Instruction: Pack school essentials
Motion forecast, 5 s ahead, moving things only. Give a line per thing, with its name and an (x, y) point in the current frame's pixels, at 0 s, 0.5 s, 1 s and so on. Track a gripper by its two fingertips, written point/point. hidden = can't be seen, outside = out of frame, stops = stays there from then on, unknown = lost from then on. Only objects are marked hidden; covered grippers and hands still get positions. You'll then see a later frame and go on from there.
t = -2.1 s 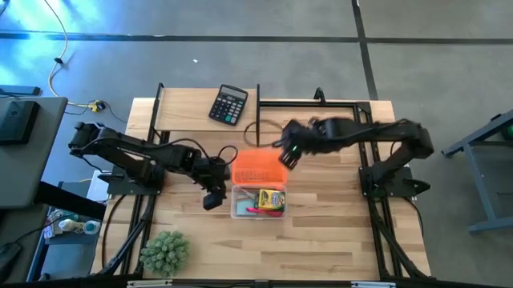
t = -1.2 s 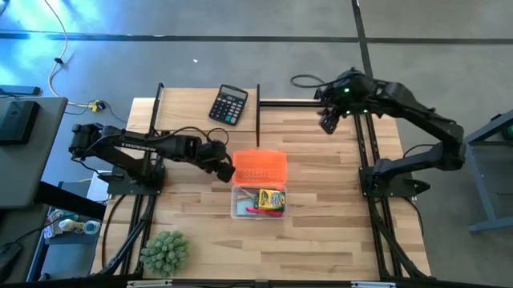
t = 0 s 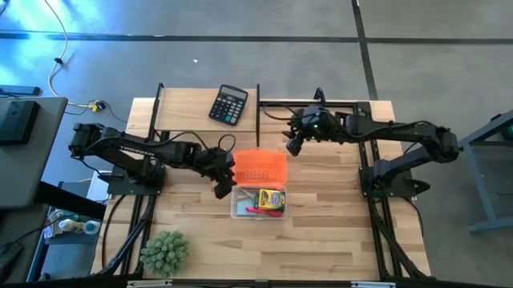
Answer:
robot's left gripper: (235, 175)/(237, 183) (229, 183)/(230, 192) (229, 187)/(230, 197) (229, 187)/(230, 197) (229, 187)/(230, 196) (229, 186)/(230, 195) (225, 184)/(227, 193) (224, 182)/(226, 191) (217, 175)/(219, 183) (216, 166)/(219, 174) (218, 165)/(221, 173)
robot's right gripper: (283, 132)/(287, 125) (282, 145)/(286, 138) (278, 155)/(281, 147) (279, 157)/(281, 150) (280, 157)/(281, 153) (281, 154)/(281, 154) (281, 153)/(281, 153) (281, 151)/(281, 151) stops

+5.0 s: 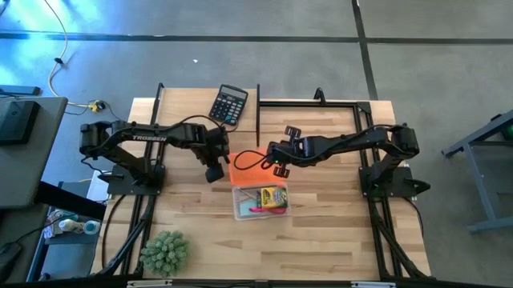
robot's left gripper: (218, 165)/(221, 173) (220, 169)/(221, 176) (223, 169)/(223, 174) (226, 160)/(227, 162) (222, 158)/(224, 161) (221, 153)/(224, 153) (226, 161)/(228, 163) (227, 166)/(229, 168) stops
robot's right gripper: (278, 148)/(278, 148) (277, 149)/(277, 149) (277, 150)/(277, 150) (278, 148)/(278, 148) (279, 147)/(279, 147) (271, 150)/(272, 150) (269, 154)/(269, 153) (269, 155)/(269, 154) (268, 157)/(269, 155) (263, 168)/(264, 164) (272, 197)/(273, 193)

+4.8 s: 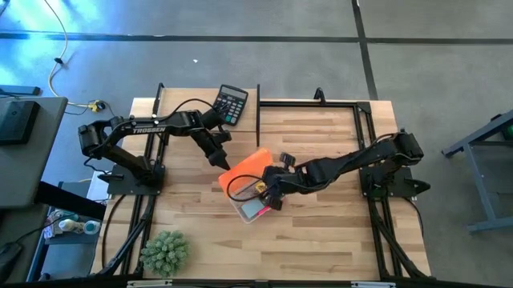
clear pencil box with orange lid: (252, 186) (252, 186) (252, 186) (254, 192) (255, 195) stops
robot's left gripper: (228, 167)/(230, 170) (228, 166)/(230, 170) (230, 167)/(232, 170) (232, 178)/(233, 184) (231, 185)/(232, 191) (228, 186)/(228, 192) (227, 186)/(228, 194) (222, 199)/(224, 207) (222, 207)/(227, 214) (224, 214)/(229, 221) (226, 207)/(232, 213)
robot's right gripper: (266, 181)/(267, 177) (276, 211)/(278, 207) (276, 213)/(278, 210) (270, 211)/(272, 208) (270, 213)/(272, 210) (270, 212)/(272, 209) (266, 183)/(268, 180) (264, 163)/(265, 160) (257, 153)/(259, 150) (257, 161)/(258, 157) (267, 168)/(267, 164)

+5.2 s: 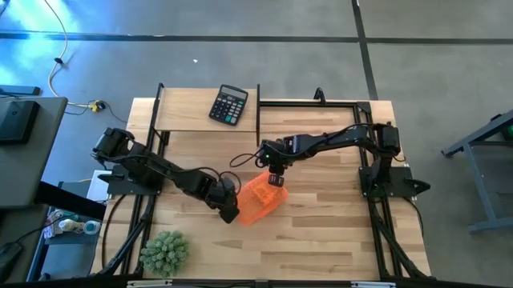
robot's left gripper: (225, 204)/(231, 210) (226, 196)/(232, 203) (228, 188)/(233, 195) (226, 186)/(230, 193) (228, 182)/(232, 190) (233, 183)/(237, 191) (244, 194)/(247, 202) (245, 194)/(248, 202) (245, 195)/(248, 203) (244, 190)/(247, 198) (244, 190)/(246, 198)
robot's right gripper: (270, 171)/(271, 167) (277, 176)/(278, 173) (278, 178)/(279, 175) (278, 169)/(279, 167) (279, 195)/(280, 192) (278, 204)/(279, 200) (277, 200)/(278, 196) (278, 199)/(279, 195) (278, 200)/(279, 197) (277, 198)/(278, 195) (272, 208)/(273, 205)

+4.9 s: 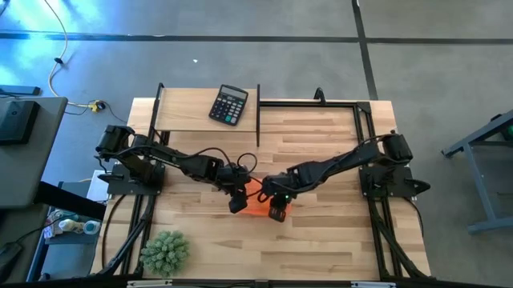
robot's left gripper: (244, 190)/(246, 198) (244, 190)/(247, 198) (246, 192)/(247, 201) (244, 191)/(246, 199) (240, 183)/(242, 191) (239, 178)/(241, 187) (239, 179)/(241, 187) (238, 181)/(240, 190) (235, 176)/(235, 185) (214, 170)/(214, 178) (201, 172)/(201, 172)
robot's right gripper: (272, 207)/(273, 204) (272, 208)/(273, 205) (275, 205)/(277, 202) (273, 200)/(274, 197) (277, 192)/(279, 189) (279, 194)/(281, 191) (279, 199)/(281, 196) (278, 198)/(280, 195) (275, 178)/(277, 175) (277, 146)/(280, 144) (287, 116)/(290, 114)

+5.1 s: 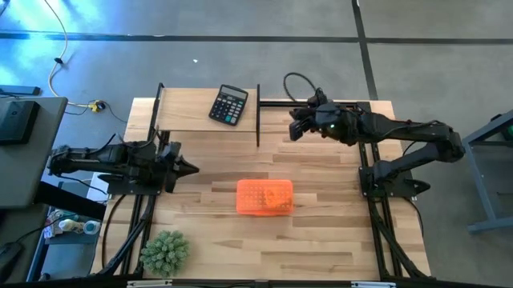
robot's right gripper: (290, 113)/(293, 111) (318, 100)/(321, 98) (351, 106)/(354, 104) (337, 130)/(339, 128) (328, 145)/(329, 143) (331, 145)/(332, 143) (333, 150)/(335, 148) (339, 141)/(341, 141) (342, 137)/(344, 136) (336, 146)/(338, 145) (336, 146)/(338, 145)

